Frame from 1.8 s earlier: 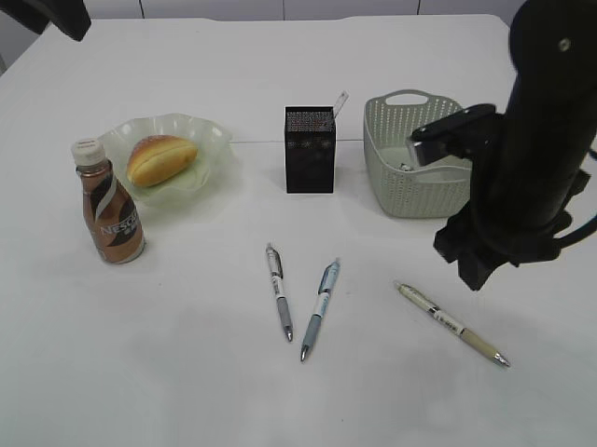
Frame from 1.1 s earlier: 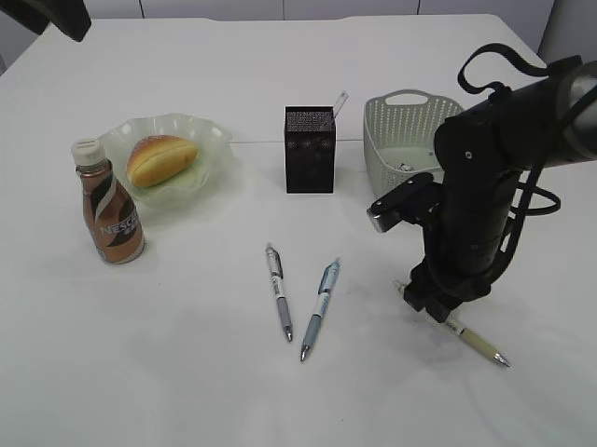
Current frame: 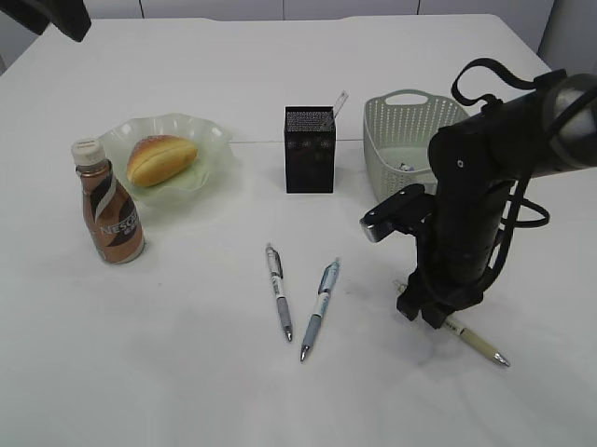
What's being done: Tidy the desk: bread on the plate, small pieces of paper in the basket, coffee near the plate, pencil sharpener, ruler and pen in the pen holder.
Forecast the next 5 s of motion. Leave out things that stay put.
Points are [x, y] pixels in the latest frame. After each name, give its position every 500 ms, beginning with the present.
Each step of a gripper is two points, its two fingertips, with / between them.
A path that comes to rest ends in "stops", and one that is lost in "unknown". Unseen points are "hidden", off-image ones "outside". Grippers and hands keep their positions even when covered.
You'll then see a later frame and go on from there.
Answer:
beige pen: [451, 323] [451, 323] [451, 326] [444, 324] [430, 315] [416, 294] [415, 249] [426, 182] [370, 100] [337, 64] [319, 52]
robot's left gripper: [48, 23]/[79, 28] [49, 24]/[78, 28] [48, 24]/[78, 28] [48, 23]/[76, 28] [48, 23]/[75, 28] [51, 24]/[78, 28] [58, 26]/[85, 30] [59, 26]/[85, 30] [60, 27]/[87, 31] [68, 40]/[94, 43] [67, 39]/[92, 43]
robot's right gripper: [433, 322]/[449, 306] [431, 328]/[448, 312] [434, 327]/[445, 317] [440, 326]/[445, 321] [406, 298]/[413, 296] [403, 290]/[411, 289] [416, 255]/[424, 255] [422, 169]/[430, 167] [370, 103]/[377, 100] [336, 58]/[343, 56] [311, 46]/[317, 44]

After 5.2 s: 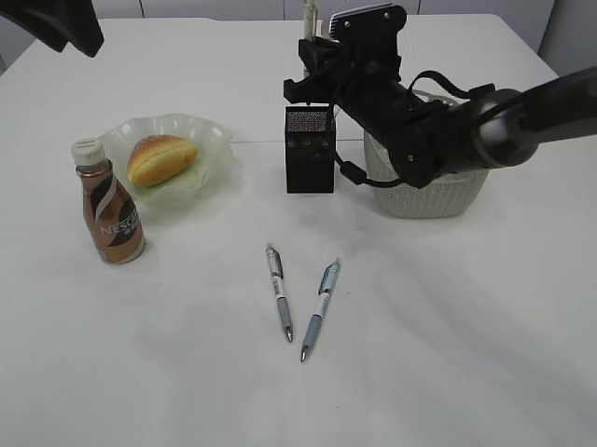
beige pen: [310, 47] [315, 80] [314, 89] hidden [316, 142] stops
robot's left gripper: [67, 39]/[92, 43] [66, 39]/[91, 43] [65, 39]/[90, 43] [65, 39]/[90, 43] [63, 38]/[88, 43] [54, 36]/[79, 41] [58, 37]/[83, 42] [70, 40]/[95, 44] [75, 41]/[100, 44] stops
robot's right gripper: [310, 50]/[316, 49] [314, 79]/[320, 77] [312, 81]/[320, 79] [292, 91]/[312, 86] [304, 74]/[326, 70] [343, 15]/[370, 13] [368, 112]/[400, 118] [336, 177]/[367, 187] [314, 220]/[343, 228] [302, 264]/[331, 272] [320, 286]/[349, 293]

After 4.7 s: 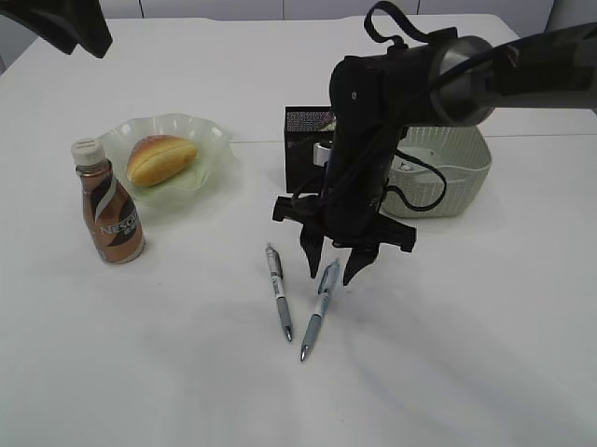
light blue pen: [320, 308] [320, 308] [320, 308] [321, 309] [324, 310] [329, 313] [340, 320] [333, 292] [354, 243] [343, 125] [333, 66]
robot's right gripper: [315, 271]/[344, 278] [318, 289]/[347, 296] [311, 302]/[340, 309] [313, 308]/[342, 315] [314, 310]/[344, 317] [323, 313]/[337, 316] [334, 322]/[342, 323] [327, 292]/[334, 291] [347, 239]/[355, 237] [341, 139]/[349, 136] [323, 38]/[331, 36]

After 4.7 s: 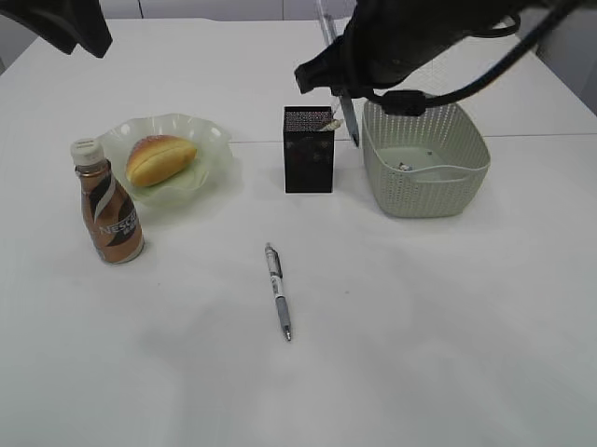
light blue pen: [339, 73] [328, 62] [318, 51] [307, 40] [305, 59] [305, 62] [304, 64] [305, 66] [305, 66] [304, 97] [303, 138]
robot's right gripper: [338, 89]/[345, 86] [318, 18]/[326, 15] [312, 20]/[319, 18] [302, 49]/[308, 48] [299, 70]/[306, 68] [299, 68]/[306, 67] [300, 77]/[307, 75] [301, 87]/[308, 85] [302, 78]/[309, 77] [301, 80]/[310, 78] [298, 85]/[315, 81]

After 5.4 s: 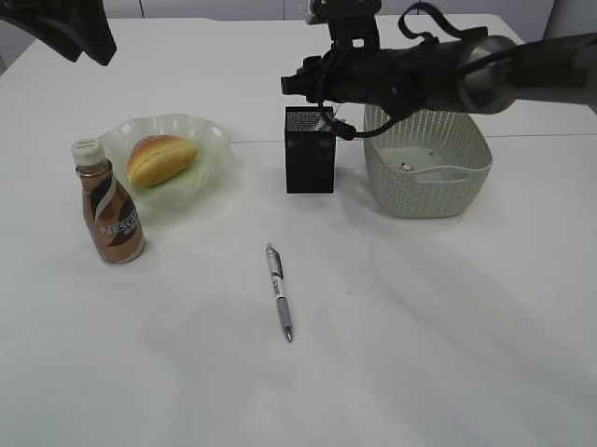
robot's left gripper: [81, 50]/[105, 53] [88, 53]/[114, 52] [157, 94]/[187, 92] [214, 187]/[242, 185] [256, 238]/[282, 234] [252, 251]/[279, 247] [267, 265]/[295, 261] [263, 282]/[291, 279] [262, 280]/[289, 278] [262, 282]/[289, 279] [263, 285]/[289, 283]
robot's right gripper: [301, 77]/[323, 74] [334, 19]/[360, 18] [393, 50]/[425, 49] [420, 83]/[453, 79] stops

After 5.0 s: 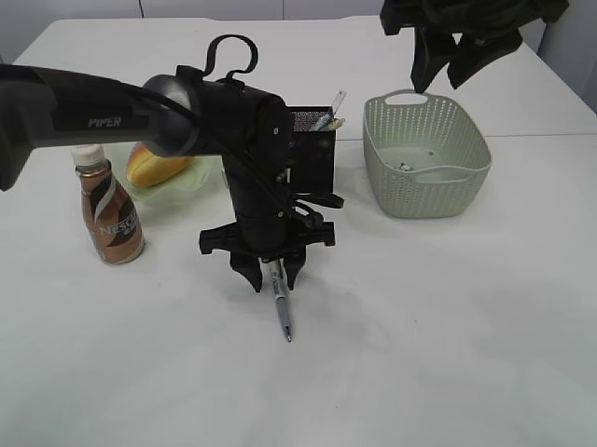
grey and white pen: [279, 291] [279, 291] [279, 291] [277, 292] [274, 293] [268, 295] [273, 270] [277, 245] [280, 232] hidden hidden
robot's left gripper: [263, 285]/[289, 283] [264, 286]/[288, 284] [264, 286]/[288, 284] [263, 284]/[284, 283] [264, 290]/[285, 289] [264, 293]/[269, 293] [255, 291]/[260, 292] [288, 263]/[293, 264] [260, 183]/[265, 184] [200, 72]/[206, 73] outside

